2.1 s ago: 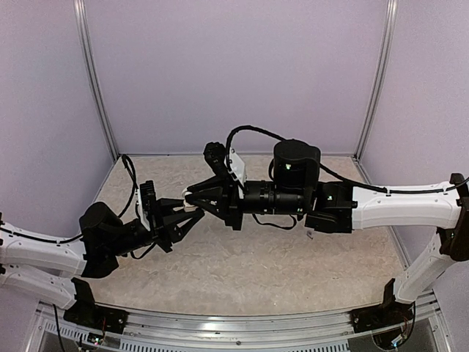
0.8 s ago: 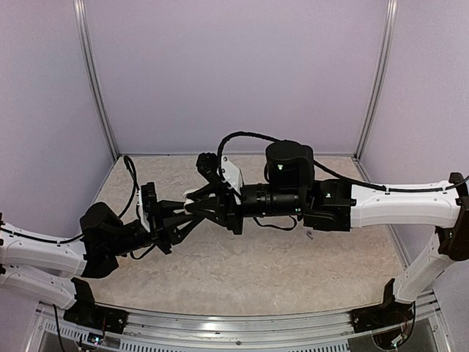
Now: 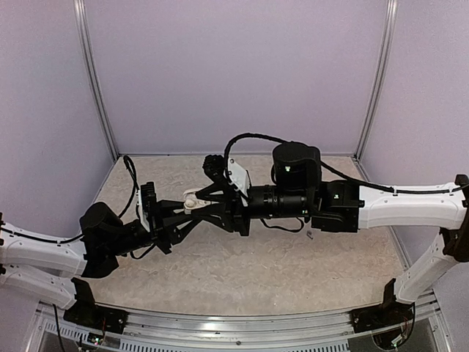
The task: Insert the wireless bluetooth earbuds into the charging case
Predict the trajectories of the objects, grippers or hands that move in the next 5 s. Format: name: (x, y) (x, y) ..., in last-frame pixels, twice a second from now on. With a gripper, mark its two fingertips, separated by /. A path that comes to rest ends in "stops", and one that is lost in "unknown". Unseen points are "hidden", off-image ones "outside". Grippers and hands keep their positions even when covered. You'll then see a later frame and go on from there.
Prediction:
robot's right gripper: (193, 213)/(197, 197) (198, 212)/(200, 203) (196, 213)/(197, 208) (194, 209)/(195, 206) (194, 204)/(195, 201) (200, 202)/(201, 200) (208, 199)/(215, 180) (232, 180)/(255, 153) (300, 181)/(323, 174) (334, 205)/(349, 204) (338, 205)/(349, 204)

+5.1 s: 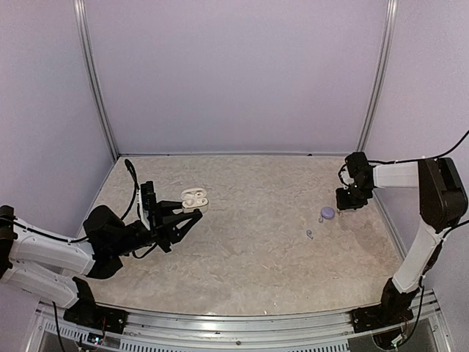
white charging case: (195, 200) (195, 200) (195, 200) (192, 199) (185, 198) (182, 199) (181, 200) (181, 202) (180, 203) (178, 199) (182, 199)
white earbud: (189, 203) (189, 202) (189, 202) (186, 202) (179, 201) (176, 202) (175, 203) (176, 205) (175, 205) (173, 202) (176, 202)
white earbud: (339, 212) (339, 212) (339, 212) hidden hidden hidden hidden (269, 292) (269, 291) hidden hidden
robot's left gripper: (197, 205)/(200, 212) (197, 205)/(200, 212) (197, 205)/(200, 212) (197, 204)/(199, 211) (187, 202)/(189, 209) (185, 203)/(187, 211) (185, 204)/(187, 212) (184, 208)/(187, 215) (184, 207)/(186, 215) stops
robot's right gripper: (339, 206)/(348, 205) (336, 209)/(344, 208) (337, 210)/(341, 209) (293, 182)/(297, 181) (245, 239)/(248, 236) (260, 278)/(262, 275) (262, 292)/(265, 285) (263, 293)/(266, 286) (262, 286)/(264, 282) (246, 226)/(249, 221) (233, 165)/(236, 160)

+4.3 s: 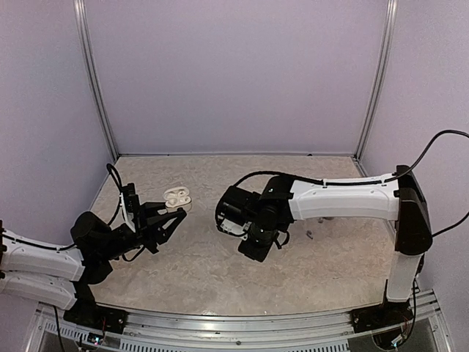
white charging case: (177, 199) (181, 199) (184, 198) (188, 198) (188, 199) (188, 199) (188, 200) stops
white earbud: (172, 202) (175, 202) (178, 201) (182, 200) (182, 201) (182, 202) stops
white earbud: hidden hidden hidden (199, 177) (195, 187) (194, 193) (194, 194) (194, 196) (194, 199) (194, 202) (195, 203)
robot's left gripper: (181, 204)/(183, 211) (182, 205)/(185, 212) (186, 200)/(189, 207) (190, 202)/(193, 209) (190, 203)/(193, 210) (191, 204)/(193, 211) stops
robot's right gripper: (253, 252)/(255, 247) (236, 185)/(239, 181) (211, 169)/(214, 163) (196, 181)/(199, 175) (192, 192)/(194, 185) (192, 197)/(194, 190) (193, 197)/(196, 190) (192, 200)/(195, 191) (190, 208)/(195, 191) (190, 209)/(197, 187) (201, 197)/(203, 189)

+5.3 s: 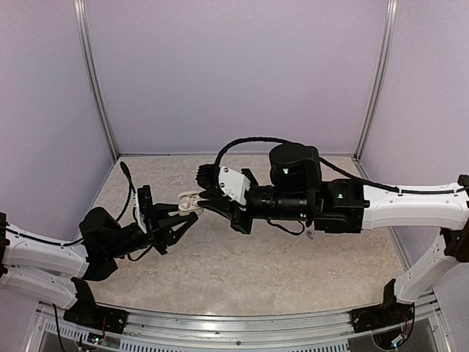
white charging case: (191, 203) (191, 202) (192, 204) (196, 208) (203, 213) (204, 215) (201, 193) (203, 182) (201, 190) stops
white earbud: (185, 206) (185, 205) (186, 207) (191, 211) (197, 215) hidden hidden hidden hidden hidden hidden
white earbud: (196, 205) (196, 203) (197, 206) (202, 210) (209, 215) hidden hidden hidden hidden hidden hidden
robot's left gripper: (193, 208)/(196, 215) (194, 206)/(197, 214) (194, 207)/(197, 215) (198, 214)/(200, 223) (205, 218)/(206, 227) (207, 216)/(208, 225) (202, 195)/(205, 200) (205, 182)/(209, 182) (202, 193)/(206, 192) (198, 192)/(205, 190) (181, 186)/(200, 182)
robot's right gripper: (199, 204)/(201, 197) (197, 205)/(198, 200) (201, 202)/(204, 189) (207, 182)/(213, 167) (205, 197)/(209, 179) (204, 205)/(208, 182) (206, 162)/(221, 134) (230, 97)/(234, 93) (242, 92)/(241, 92) (241, 95)/(241, 93) (255, 121)/(260, 118)

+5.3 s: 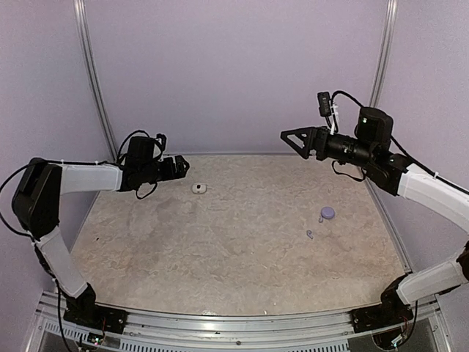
round purple charging case: (328, 213) (328, 213) (328, 213) (328, 213) hidden hidden (270, 196) (255, 232) (253, 241) (246, 223) (240, 207)
robot's left gripper: (166, 170)/(188, 166) (147, 160)/(170, 156) (151, 162)/(175, 160) (154, 163)/(178, 162) (155, 164)/(179, 163) (162, 172)/(184, 176) (205, 206)/(218, 239) (224, 224)/(228, 259) (233, 231)/(234, 264) (231, 216)/(240, 251) (222, 194)/(240, 228)
robot's right gripper: (283, 135)/(297, 133) (314, 179)/(336, 178) (317, 207)/(336, 204) (321, 214)/(339, 211) (324, 214)/(336, 211) (310, 194)/(320, 191) (261, 204)/(263, 200) (260, 242)/(254, 241) (261, 248)/(254, 248) (251, 234)/(245, 235) (244, 205)/(240, 207)

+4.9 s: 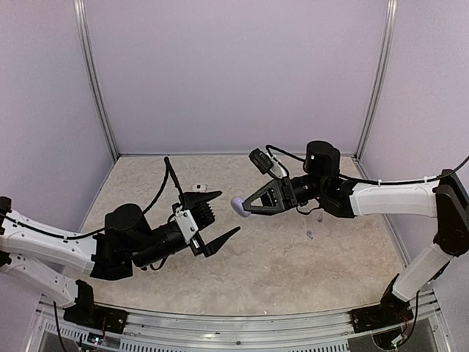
round purple charging case: (240, 207) (238, 205) (237, 205) (226, 205) (223, 221) (229, 257) (233, 279) hidden hidden hidden hidden
robot's left gripper: (220, 194)/(239, 228) (230, 193)/(248, 224) (233, 195)/(245, 216) (229, 197)/(236, 220) (223, 212)/(219, 231) (233, 259)/(224, 271) (240, 278)/(228, 290) (242, 282)/(229, 293) (242, 287)/(229, 297) (241, 290)/(229, 299) (230, 229)/(217, 255)
robot's right gripper: (244, 206)/(240, 209) (242, 203)/(237, 206) (240, 206)/(236, 209) (245, 201)/(240, 200) (247, 207)/(245, 182) (239, 264)/(230, 238) (243, 284)/(233, 262) (240, 293)/(231, 277) (240, 294)/(233, 283) (240, 296)/(234, 287) (242, 287)/(238, 279)

